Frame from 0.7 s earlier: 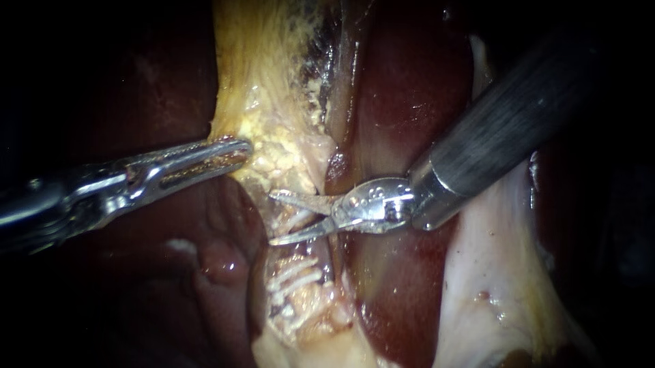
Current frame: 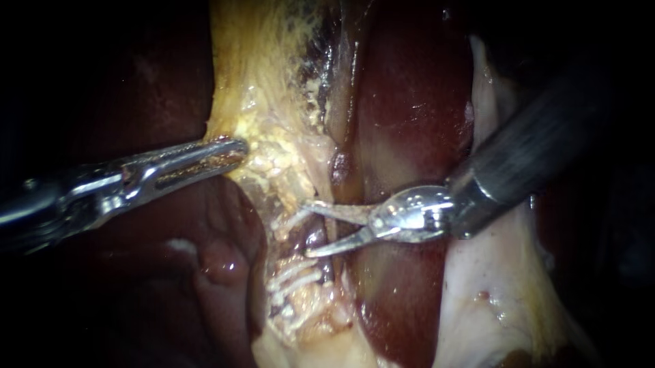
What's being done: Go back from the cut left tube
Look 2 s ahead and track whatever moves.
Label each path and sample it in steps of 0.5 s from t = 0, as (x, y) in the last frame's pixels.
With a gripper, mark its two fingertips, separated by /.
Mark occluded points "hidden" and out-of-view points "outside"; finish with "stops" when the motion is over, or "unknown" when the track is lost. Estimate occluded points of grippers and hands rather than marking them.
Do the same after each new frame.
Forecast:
yellow gallbladder with clipped duct: (280, 129) (279, 129) (284, 129) (299, 131) (312, 131)
left gripper (forceps): (247, 144)/(245, 155) (246, 145)/(244, 156) (255, 145)/(252, 156) (285, 146)/(283, 156) (307, 142)/(305, 152)
right gripper (scissors): (304, 205)/(306, 255) (359, 196)/(372, 251) (368, 183)/(382, 240) (374, 179)/(388, 237) (376, 178)/(390, 235)

